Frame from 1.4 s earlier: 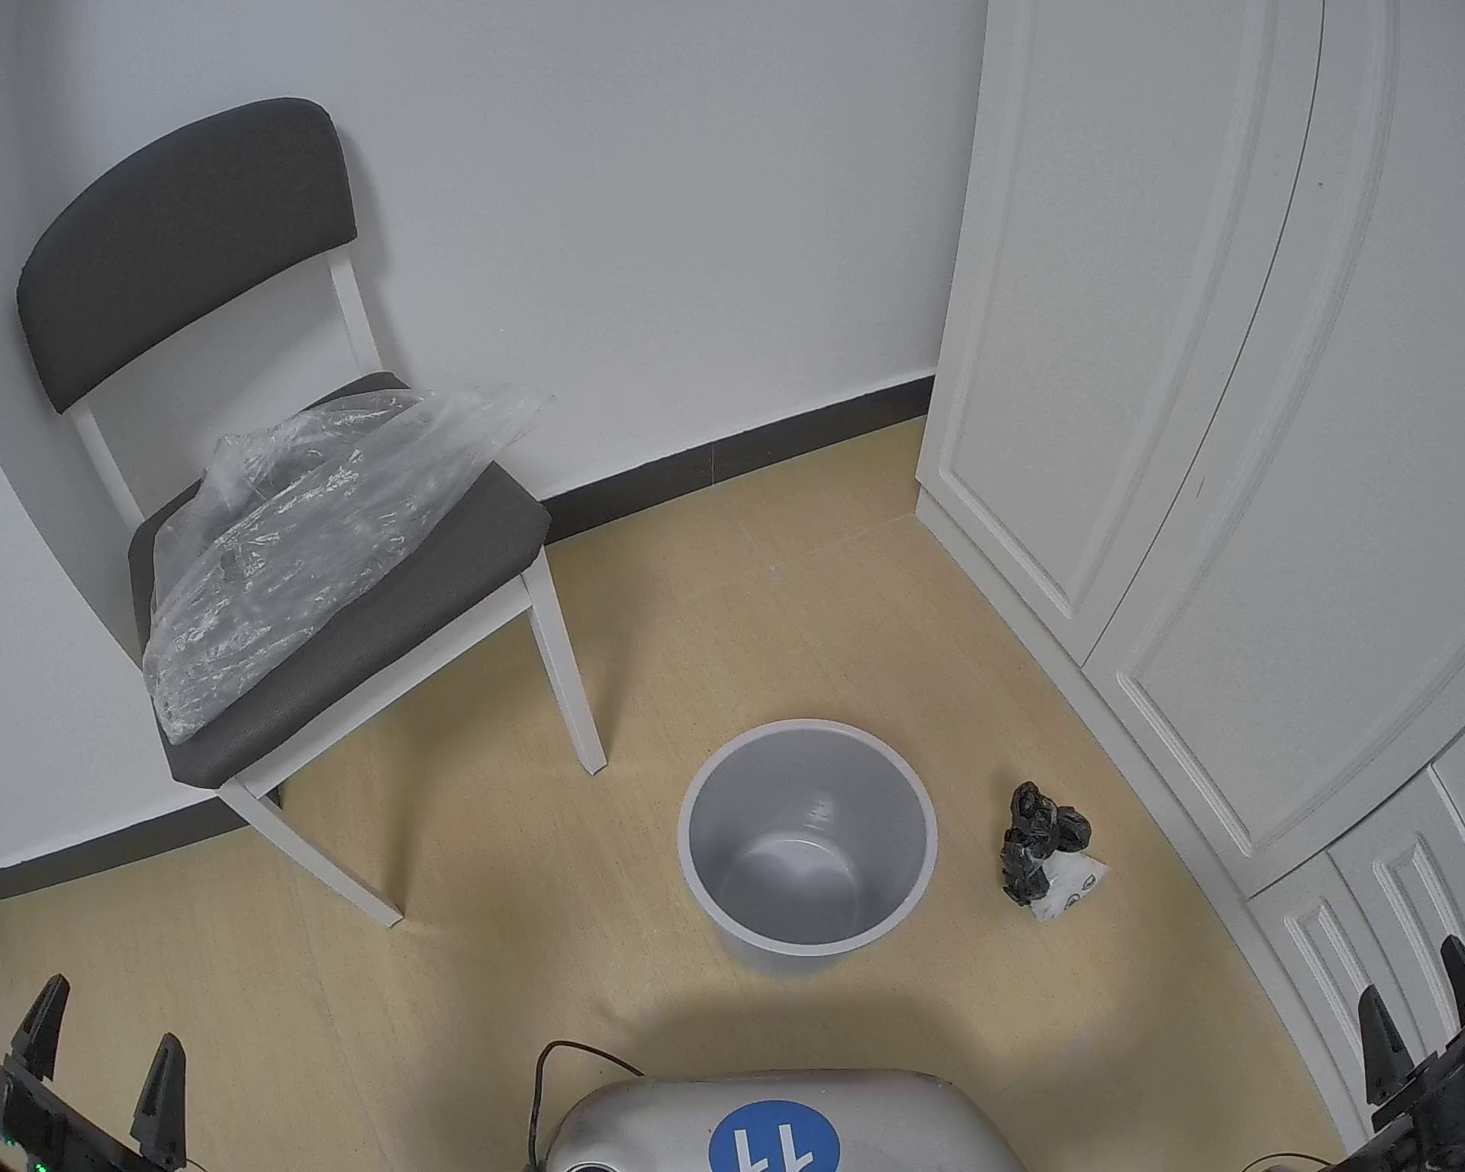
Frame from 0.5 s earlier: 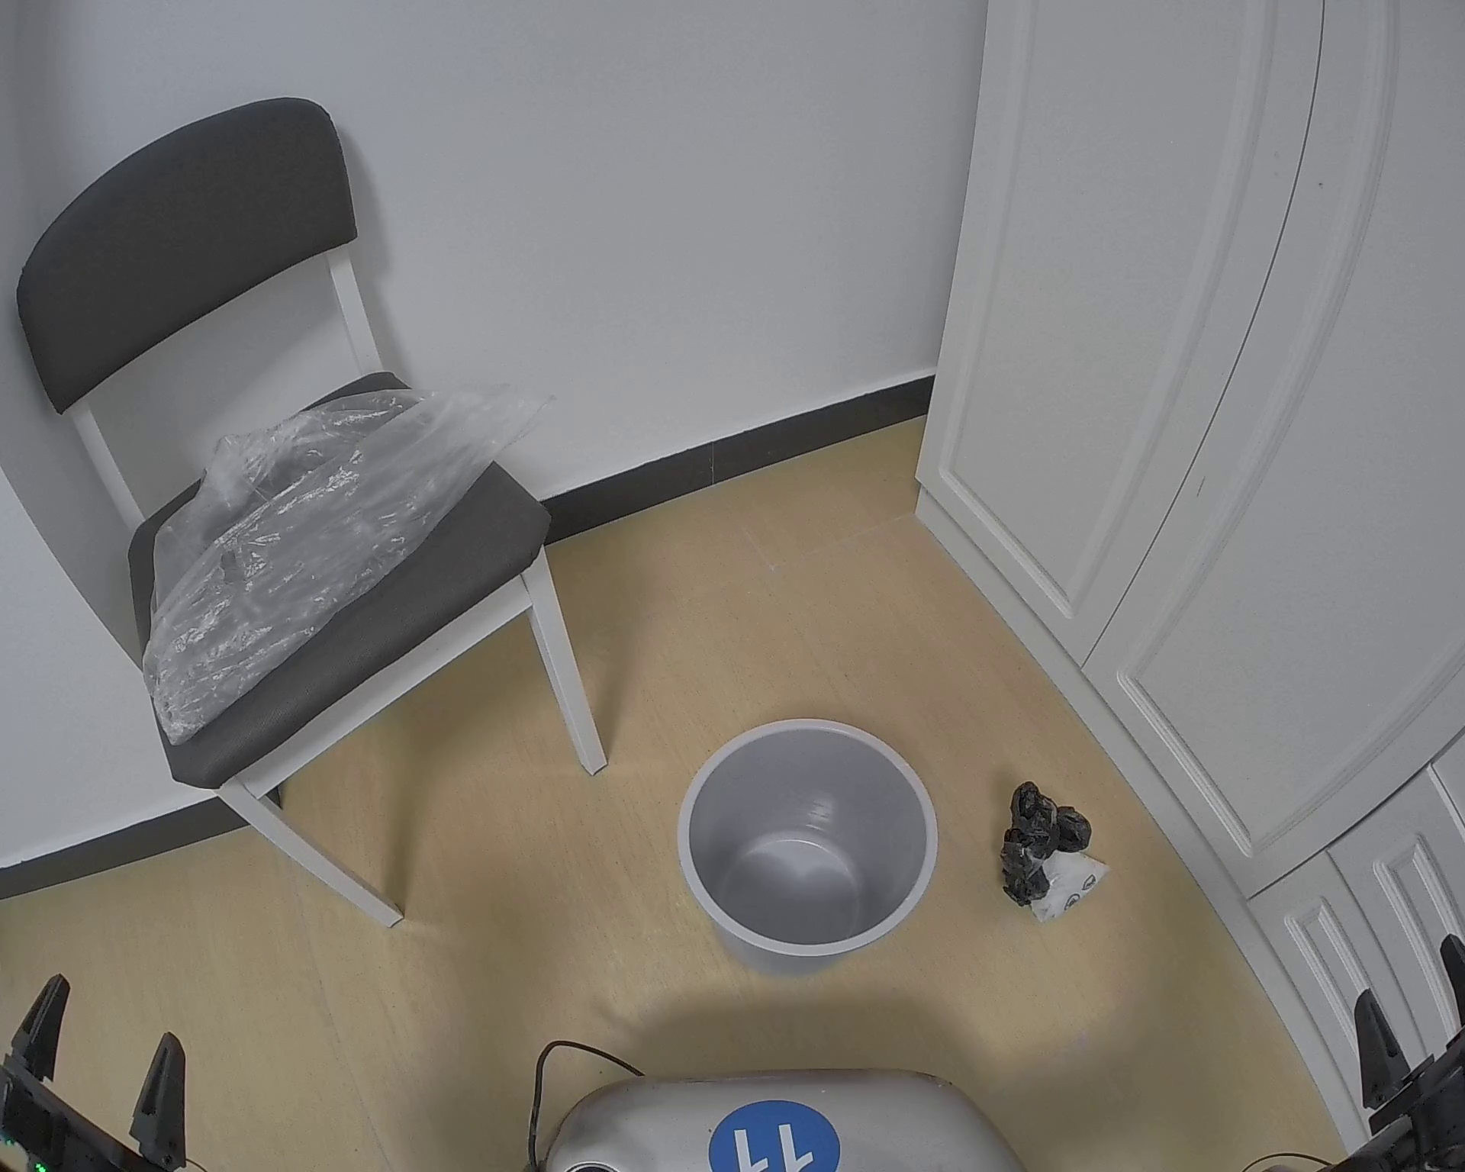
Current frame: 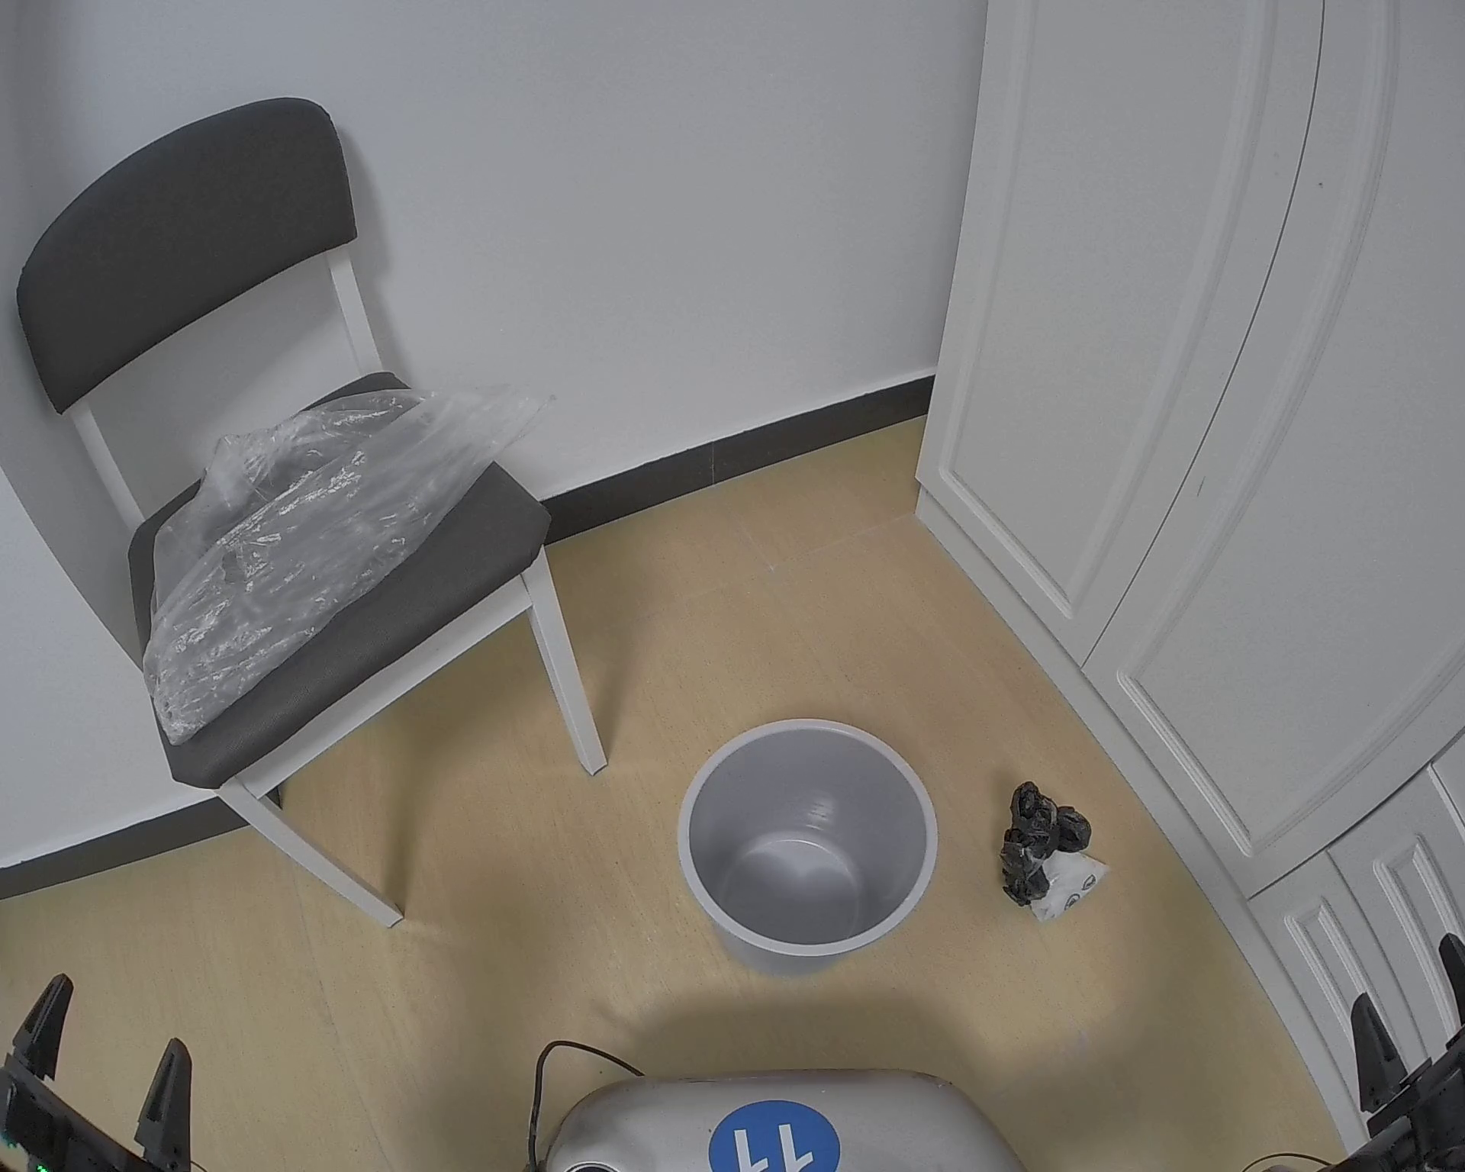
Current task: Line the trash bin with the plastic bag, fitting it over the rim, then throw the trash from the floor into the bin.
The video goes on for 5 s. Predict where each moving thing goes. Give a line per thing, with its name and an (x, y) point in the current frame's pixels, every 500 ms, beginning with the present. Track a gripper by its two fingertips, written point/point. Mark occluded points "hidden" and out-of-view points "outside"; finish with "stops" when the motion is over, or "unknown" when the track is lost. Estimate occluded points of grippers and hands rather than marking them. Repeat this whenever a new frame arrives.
robot's left gripper: (68, 981)/(176, 1041) (63, 981)/(167, 1034) outside/(66, 968) outside/(22, 950) outside/(60, 907) (6, 725)/(124, 807) (85, 616)/(199, 702) (142, 605)/(245, 677) (161, 583)/(256, 642) (175, 569)/(259, 618) (221, 589)/(226, 592)
robot's right gripper: (1363, 998)/(1444, 941) (1367, 994)/(1446, 940) outside outside outside (1438, 534)/outside (1375, 556)/(1425, 579) (1387, 535)/(1431, 553) stops

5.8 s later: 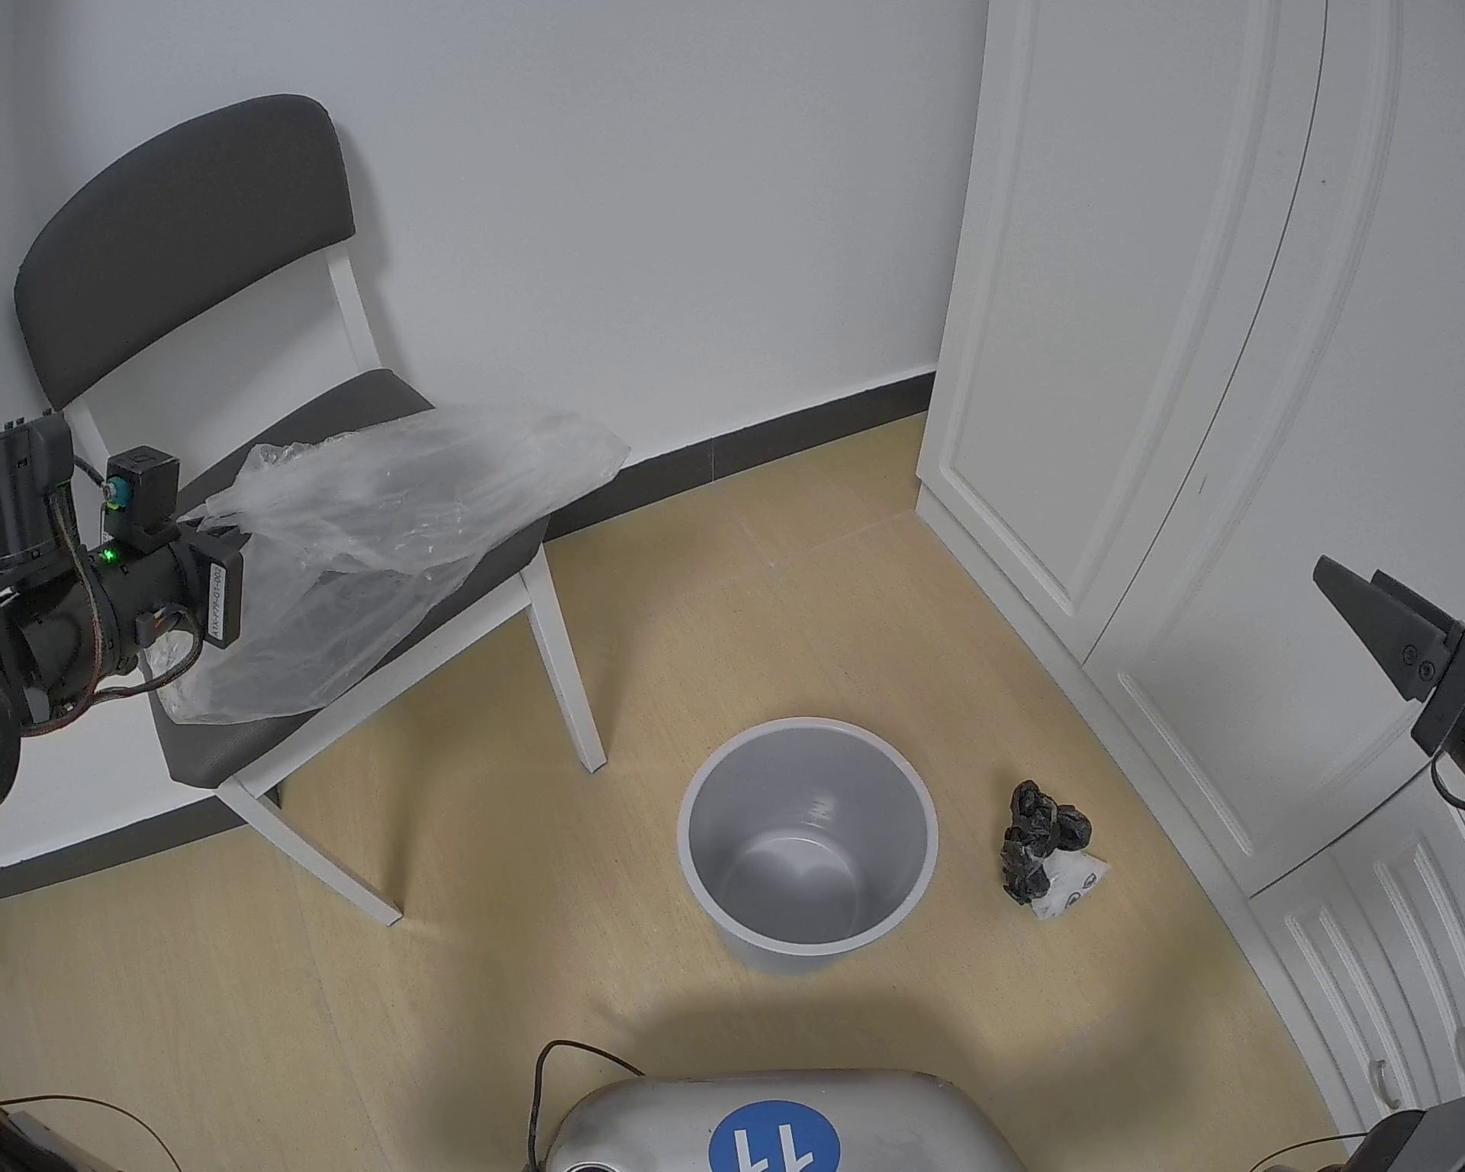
robot's left gripper: (236, 524)/(243, 526) (237, 540)/(242, 542) (226, 543)/(238, 546) (146, 581)/(235, 603) (95, 669)/(189, 696) (102, 781)/(204, 829) (100, 698)/(197, 740) (111, 663)/(204, 685) (104, 659)/(193, 673) (100, 636)/(187, 643) (103, 627)/(194, 639)
robot's right gripper: (1323, 567)/(1375, 579) (1314, 576)/(1367, 585) (1314, 579)/(1366, 586) (1317, 590)/(1368, 593) (1313, 610)/(1365, 607) (1303, 629)/(1357, 620) (1305, 630)/(1358, 621) (1307, 626)/(1359, 618) stops

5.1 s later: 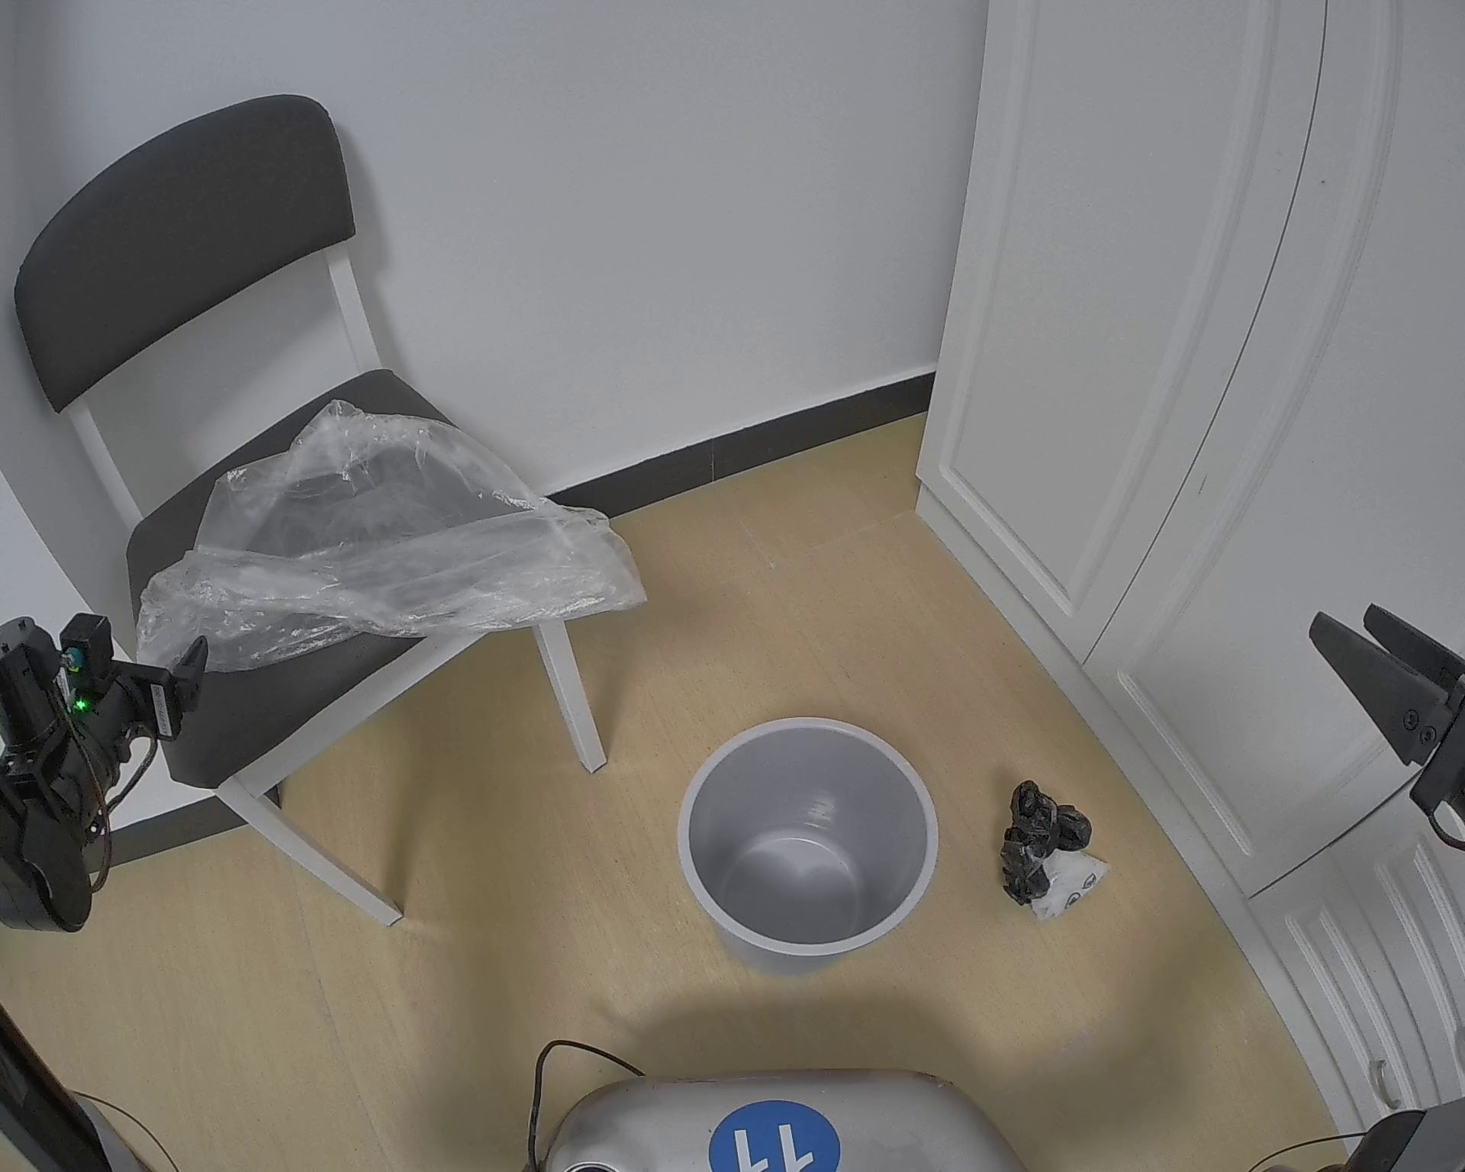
clear plastic bag: (378, 545) (378, 545) (375, 538) (389, 549) (432, 548) (511, 519) (605, 481) (652, 481) (699, 481) (740, 481) (752, 483)
robot's left gripper: (106, 632)/(198, 644) (117, 635)/(208, 647) (137, 610)/(193, 617) (187, 616)/(192, 617) (274, 588)/(280, 588) (375, 356)/(381, 354) (484, 224)/(492, 220) (585, 157)/(594, 152) (604, 168)/(613, 163) (633, 191)/(642, 186) (662, 195)/(672, 190)
robot's right gripper: (1321, 623)/(1370, 613) (1326, 623)/(1374, 612) (1329, 618)/(1376, 608) (1318, 620)/(1368, 610) (1202, 665)/(1269, 653) (1048, 812)/(1144, 767) (989, 882)/(1097, 827) (883, 879)/(996, 850) (871, 819)/(977, 817) (928, 774)/(1029, 781) (884, 791)/(985, 801)

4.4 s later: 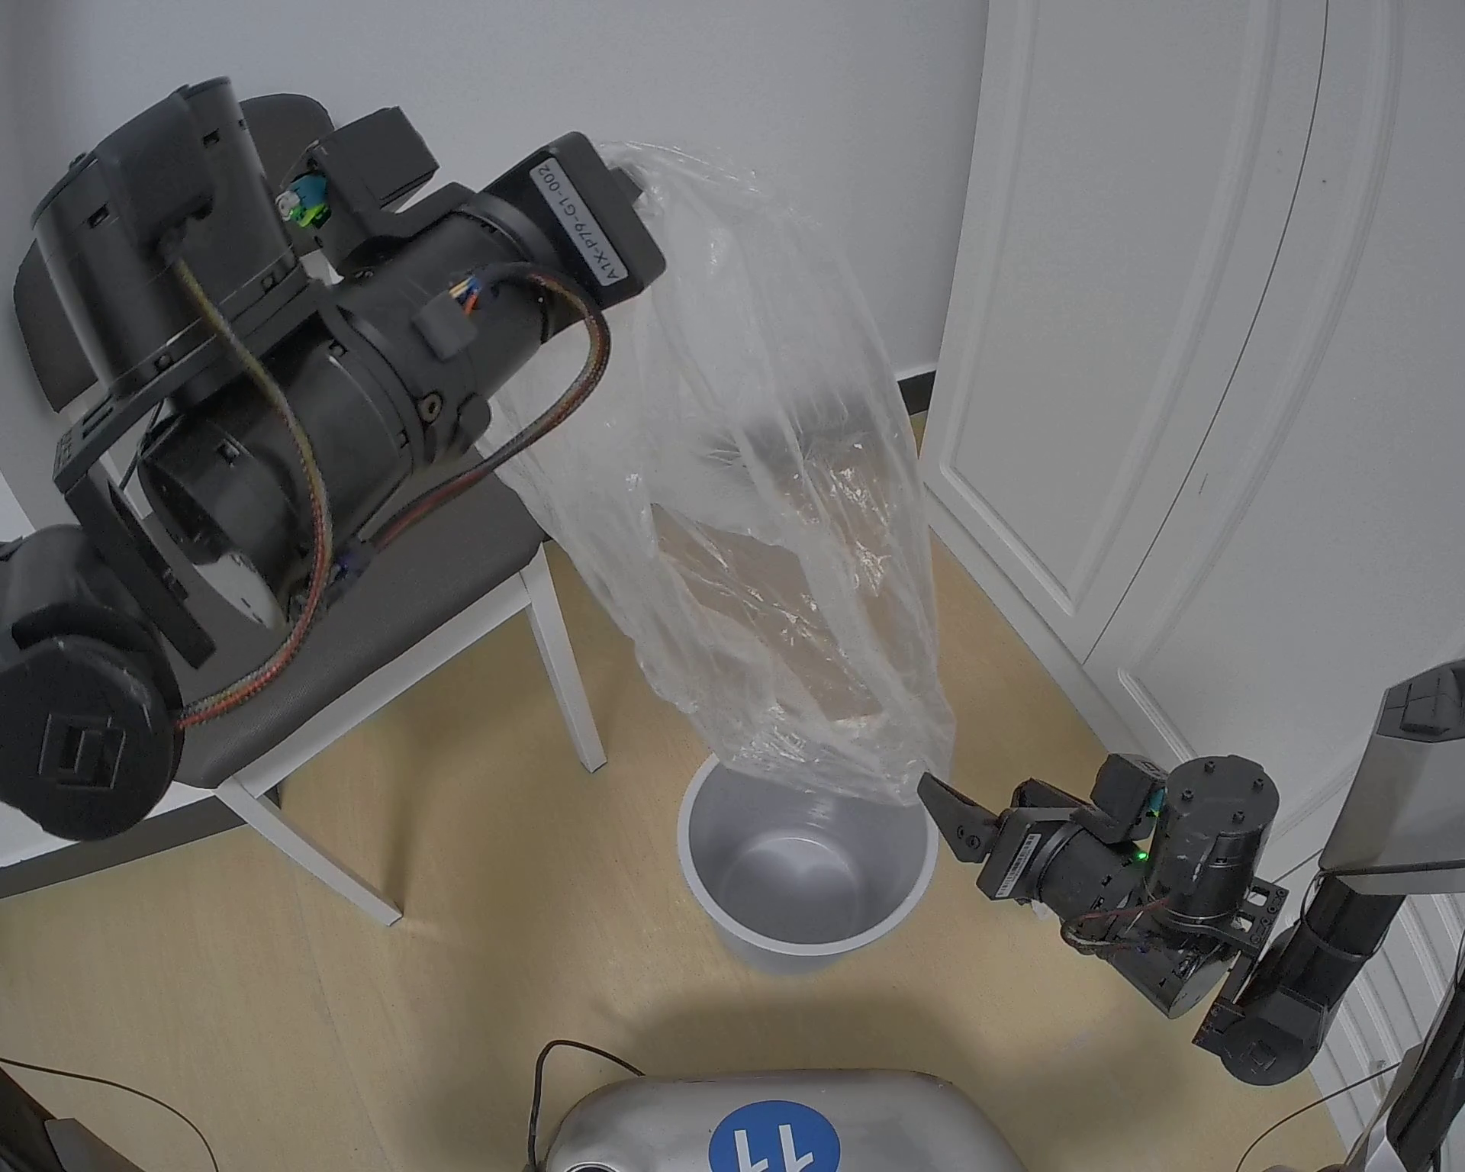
clear plastic bag: (737, 481) (750, 483) (762, 485) (773, 494) (794, 508) (788, 570) (783, 600) (790, 610) (790, 634) (790, 659) (810, 697)
robot's left gripper: (624, 187)/(633, 182) (656, 194)/(666, 189) (677, 197)/(687, 192) (677, 204)/(687, 199) (674, 254)/(683, 251) (587, 411)/(595, 410) (556, 475)/(564, 476) (501, 543)/(509, 545) (479, 561)/(485, 563) (493, 532)/(500, 534) (613, 542)/(621, 545)
robot's right gripper: (928, 779)/(1030, 784) (895, 784)/(996, 794) (867, 784)/(962, 809) (866, 785)/(957, 809) (938, 745)/(943, 746) (1001, 684)/(1007, 685) (1037, 693)/(1043, 693) (1106, 683)/(1112, 681) (1137, 707)/(1142, 705) (1134, 679)/(1139, 678) (1064, 665)/(1069, 663)

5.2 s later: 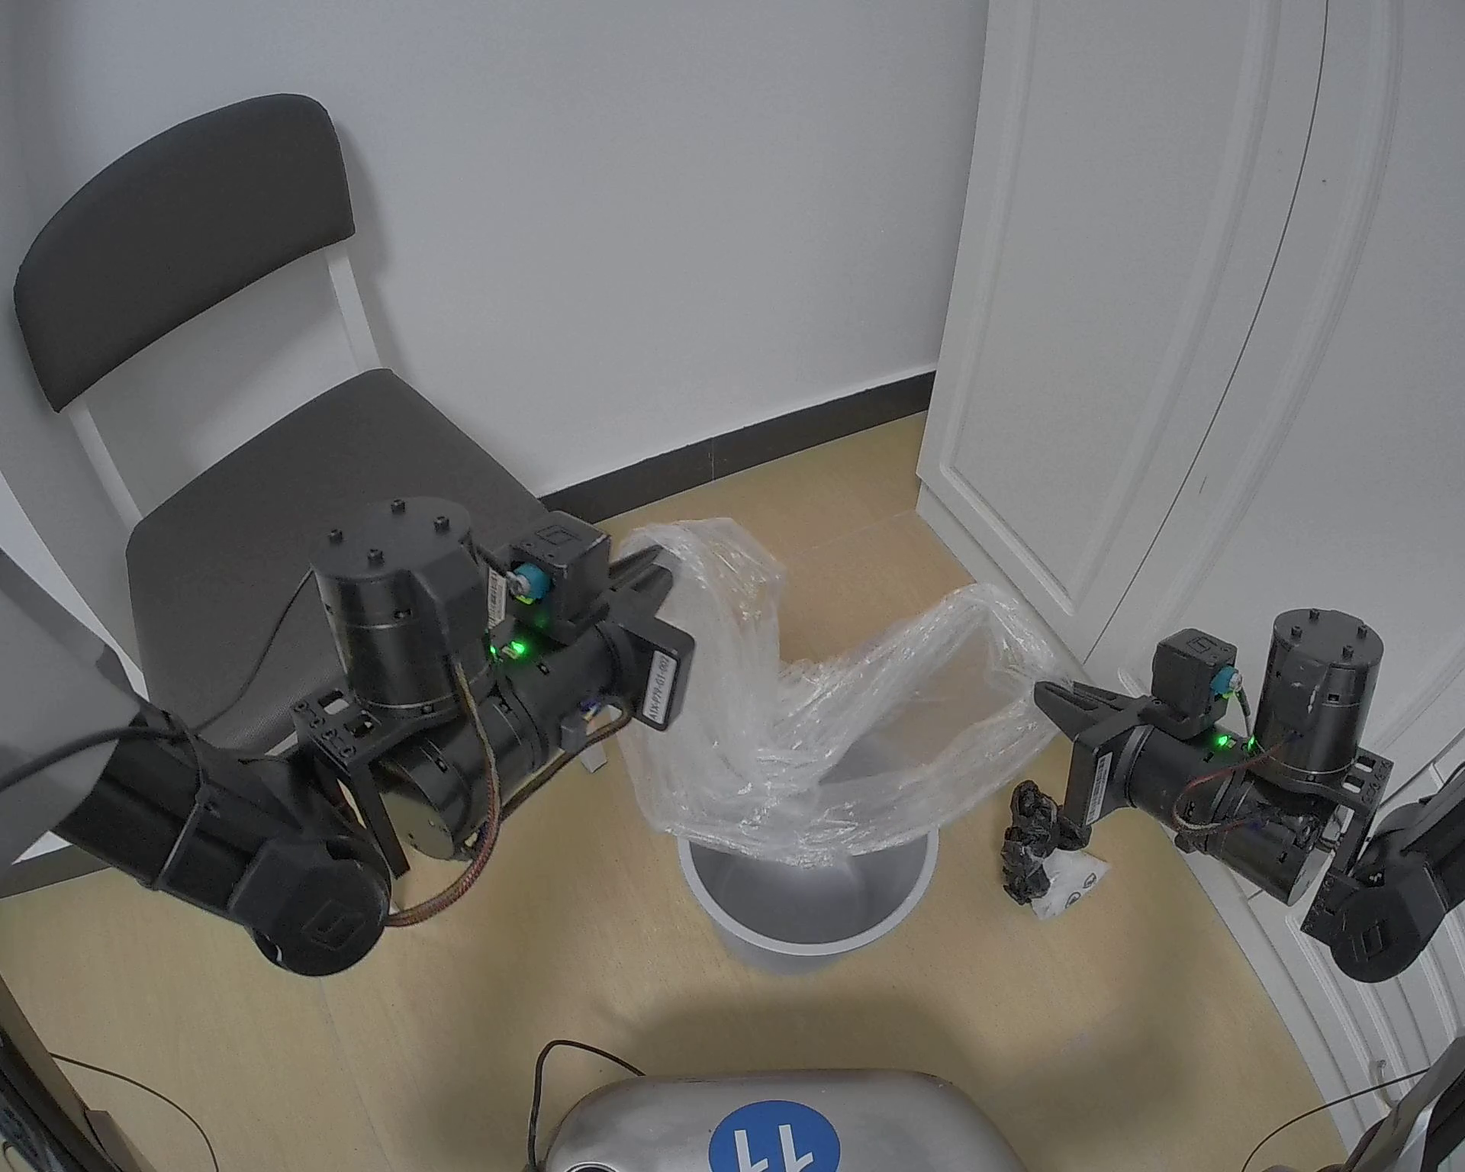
clear plastic bag: (820, 714) (829, 762) (833, 803) (852, 819) (842, 818) (833, 814) (824, 807) (816, 801) (815, 816) (819, 844) (823, 872)
robot's left gripper: (666, 559)/(674, 562) (735, 618)/(743, 623) (758, 664)/(766, 668) (788, 703)/(795, 707) (777, 697)/(784, 700) (701, 678)/(706, 681) (671, 672)/(677, 674) (597, 695)/(603, 698) (583, 748)/(588, 753) (573, 812)/(577, 818) (557, 830)/(560, 836)
robot's right gripper: (1038, 690)/(1044, 687) (1003, 710)/(1009, 707) (988, 753)/(993, 751) (1007, 763)/(1012, 761) (993, 763)/(998, 761) (956, 769)/(961, 767) (963, 796)/(968, 794) (1014, 816)/(1019, 814) (1041, 854)/(1046, 851) (1054, 880)/(1058, 877) (1073, 887)/(1077, 883)

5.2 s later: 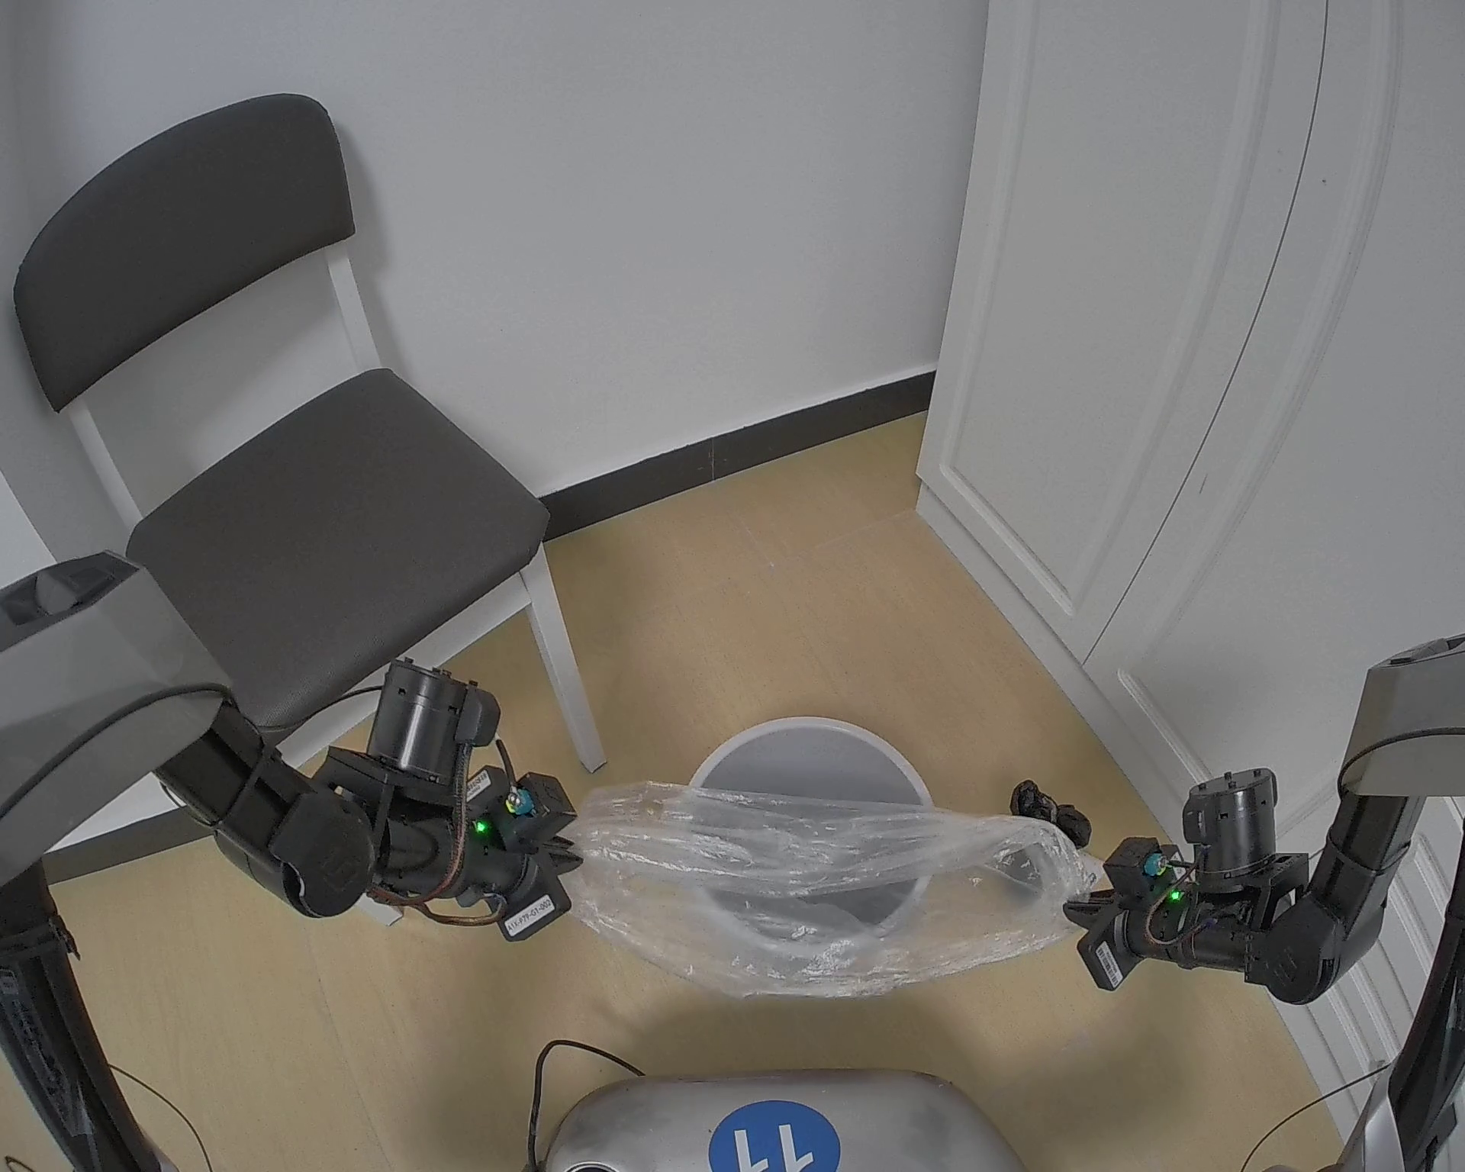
clear plastic bag: (824, 884) (814, 866) (808, 854) (808, 849) (811, 844) (823, 840) (830, 849) (830, 871) (836, 888) (835, 889) (831, 870)
robot's left gripper: (574, 854)/(577, 860) (584, 846)/(588, 852) (594, 726)/(599, 729) (574, 760)/(578, 763) (555, 792)/(559, 797) (605, 766)/(609, 771) (604, 799)/(609, 803) (565, 821)/(569, 825) (575, 862)/(578, 867) (594, 864)/(598, 868) (617, 780)/(621, 783)
robot's right gripper: (1069, 909)/(1072, 905) (1046, 911)/(1050, 907) (999, 833)/(1003, 831) (1034, 879)/(1039, 875) (1076, 881)/(1080, 877) (1068, 842)/(1073, 838) (1062, 846)/(1066, 842) (1095, 904)/(1098, 899) (1095, 910)/(1098, 906) (1061, 926)/(1065, 922) (1015, 876)/(1019, 873)

